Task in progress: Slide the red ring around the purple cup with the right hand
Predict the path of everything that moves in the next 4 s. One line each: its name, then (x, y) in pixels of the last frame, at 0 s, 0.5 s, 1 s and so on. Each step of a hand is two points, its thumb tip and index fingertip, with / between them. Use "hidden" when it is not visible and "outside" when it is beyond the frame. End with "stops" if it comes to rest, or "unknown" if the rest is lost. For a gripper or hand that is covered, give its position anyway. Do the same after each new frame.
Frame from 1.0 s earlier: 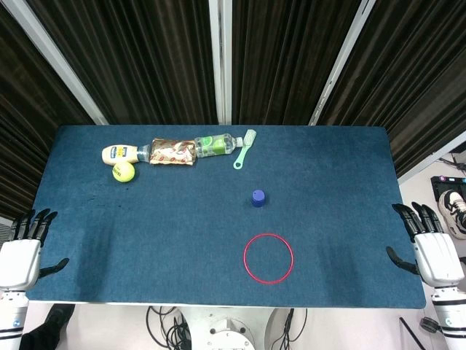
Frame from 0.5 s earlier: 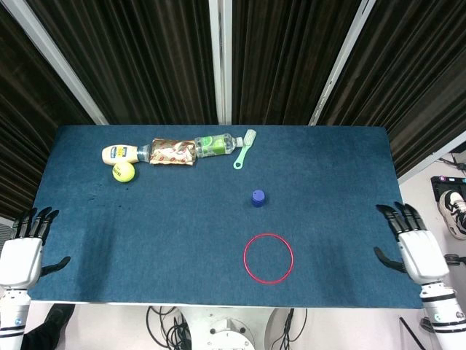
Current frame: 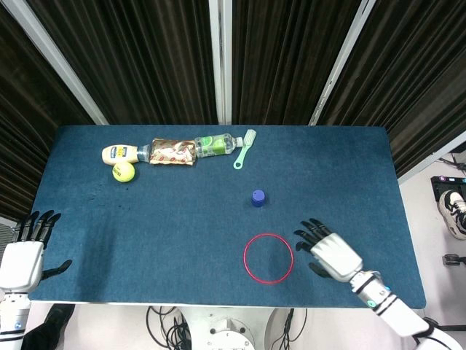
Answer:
red ring: (268, 259) (268, 259) (270, 258) (274, 252) (277, 239) (275, 215) (262, 198) (256, 203) (256, 204)
right robot hand: (309, 264)/(294, 233) (291, 259)/(280, 238) (284, 257)/(275, 241) (287, 253)/(279, 238) (291, 242)/(284, 227) (289, 218)/(283, 202) (274, 199)/(269, 185) (283, 217)/(265, 186) (361, 239)/(362, 194)

